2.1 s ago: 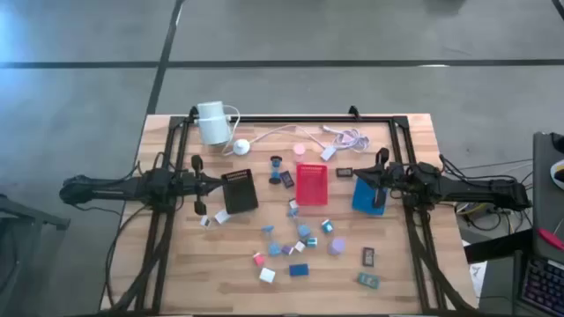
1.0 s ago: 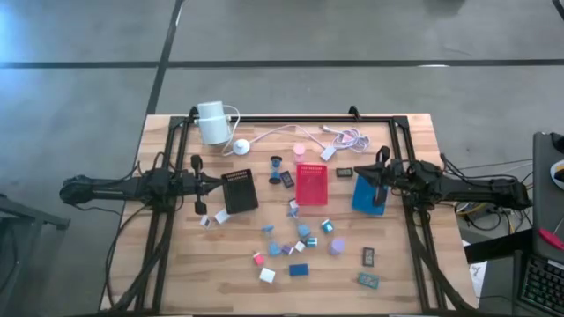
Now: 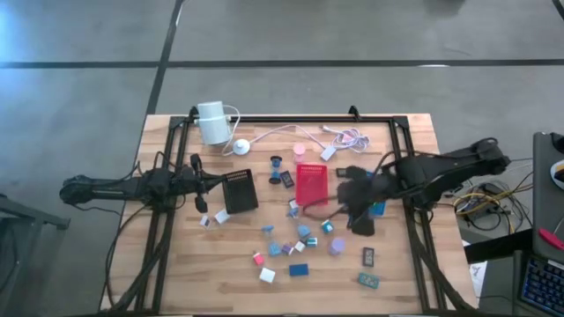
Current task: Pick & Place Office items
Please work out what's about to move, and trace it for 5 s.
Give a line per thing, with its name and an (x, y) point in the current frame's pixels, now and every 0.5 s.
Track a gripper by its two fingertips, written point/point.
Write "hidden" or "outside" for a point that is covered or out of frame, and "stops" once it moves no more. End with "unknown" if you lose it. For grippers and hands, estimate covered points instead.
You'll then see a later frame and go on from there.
purple hourglass: (336, 247) (336, 247) hidden hidden hidden hidden (334, 224) (341, 213) (344, 209) (352, 195) (373, 185)
robot's right gripper: (340, 216)/(339, 207) (337, 251)/(336, 232) (336, 262)/(335, 240) (338, 255)/(338, 235) (337, 252)/(337, 236) (338, 251)/(338, 239) (335, 233)/(334, 220) (354, 213)/(352, 202) (355, 211)/(353, 201) (359, 197)/(360, 188) (382, 187)/(388, 178)

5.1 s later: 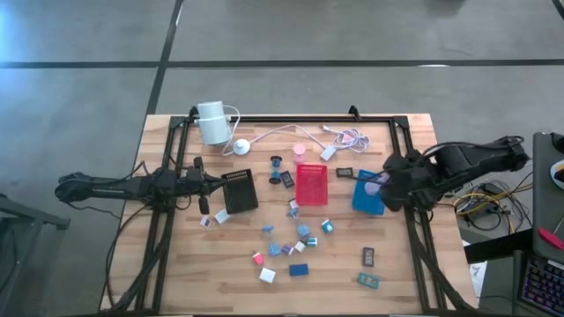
purple hourglass: (377, 183) (374, 181) (365, 180) stops
robot's right gripper: (382, 187)/(388, 178) (375, 184)/(379, 174) (366, 183)/(369, 174) (362, 186)/(365, 176) (361, 187)/(365, 175) (352, 176)/(357, 163) (357, 157)/(357, 151) (356, 172)/(356, 171) (352, 180)/(352, 180) (349, 187)/(349, 187) (349, 187)/(349, 187)

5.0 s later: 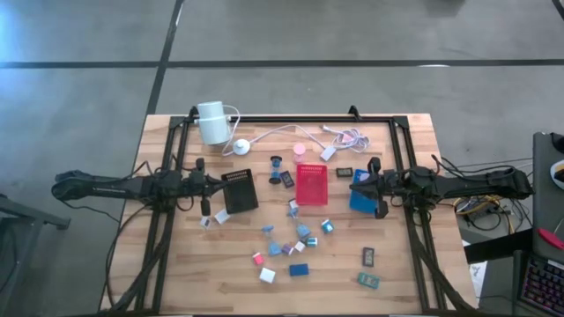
robot's left gripper: (229, 183)/(229, 183) (224, 178)/(224, 178) (214, 188)/(214, 188) (208, 202)/(208, 205) (213, 210)/(207, 222) (212, 212)/(204, 227) (210, 214)/(203, 229) (210, 214)/(203, 229) (208, 217)/(204, 226) stops

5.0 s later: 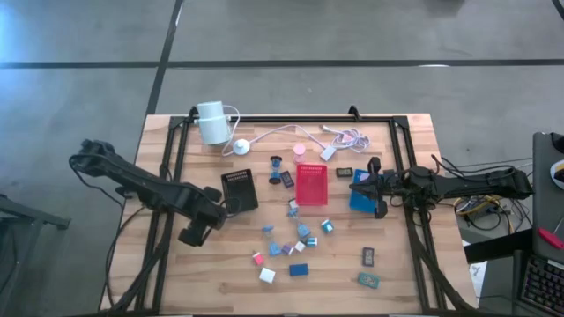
white digital timer: hidden hidden (240, 200) (239, 200) (238, 199) (244, 190) (264, 179) (295, 176) (310, 178) (312, 182) (310, 184)
robot's left gripper: (212, 217)/(207, 226) (227, 211)/(222, 221) (235, 193)/(233, 204) (235, 194)/(234, 204) (234, 195)/(233, 204) (236, 186)/(236, 196) (260, 172)/(260, 183) (295, 170)/(295, 180) (309, 172)/(309, 181) (313, 177)/(313, 186) (311, 179)/(311, 188)

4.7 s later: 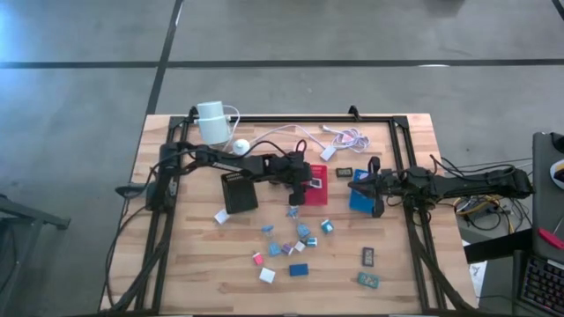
robot's left gripper: (312, 178)/(312, 186) (309, 179)/(310, 188) (307, 180)/(307, 190) (309, 176)/(309, 186) (293, 162)/(292, 166) (249, 166)/(249, 166) (231, 172)/(231, 172) (231, 183)/(231, 183) stops
robot's right gripper: (348, 185)/(348, 185) (348, 185)/(348, 185) (348, 185)/(348, 185) (348, 185)/(348, 185) (348, 185)/(348, 185) (348, 185)/(348, 185) (348, 182)/(348, 181) (348, 180)/(348, 180) (348, 181)/(348, 180) (345, 181)/(345, 181) (329, 201)/(329, 201)

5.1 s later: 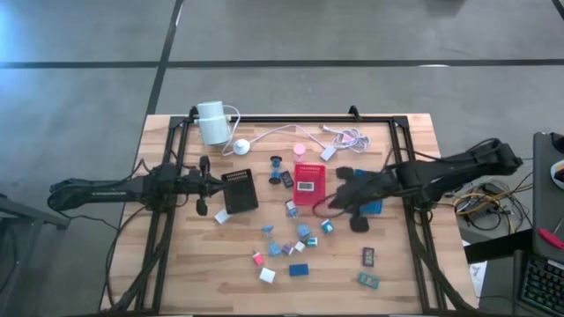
teal and white stamp: (327, 226) hidden hidden hidden hidden (315, 226) (336, 193) (348, 188) (347, 189) (346, 185) (322, 182)
robot's right gripper: (329, 210)/(328, 209) (328, 231)/(323, 219) (330, 237)/(321, 222) (331, 235)/(324, 222) (331, 233)/(326, 225) (316, 230)/(312, 220) (339, 198)/(337, 187) (347, 195)/(346, 185) (347, 195)/(346, 186) (345, 190)/(345, 181) (322, 188)/(323, 178)

